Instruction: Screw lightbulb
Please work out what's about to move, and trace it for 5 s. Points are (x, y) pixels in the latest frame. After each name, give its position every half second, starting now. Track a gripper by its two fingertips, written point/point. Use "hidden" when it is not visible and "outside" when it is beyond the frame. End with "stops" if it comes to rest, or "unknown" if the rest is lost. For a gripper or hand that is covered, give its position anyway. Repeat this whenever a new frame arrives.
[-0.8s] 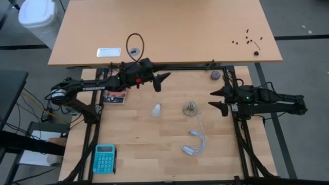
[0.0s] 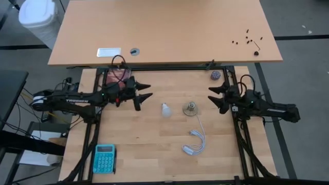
white light bulb: (166, 110) (174, 104) (175, 99) (173, 94) (170, 89) (167, 85) (165, 85) (166, 86) (169, 89) (173, 91) (174, 93)
robot's left gripper: (151, 85)/(153, 93) (143, 91)/(144, 99) (137, 96)/(138, 103) (132, 94)/(133, 101) (124, 90)/(125, 98) (120, 89)/(120, 97) (128, 96)/(129, 103) stops
robot's right gripper: (208, 96)/(209, 88) (207, 97)/(207, 90) (206, 98)/(207, 90) (205, 100)/(206, 92) (206, 99)/(207, 91) (204, 101)/(205, 93) (205, 106)/(205, 98) (206, 111)/(205, 103) stops

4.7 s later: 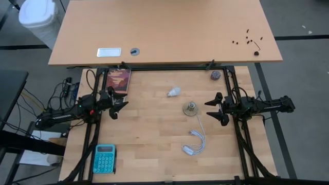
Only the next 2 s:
white light bulb: (174, 92) (175, 93) (175, 94) (172, 90) (168, 87)

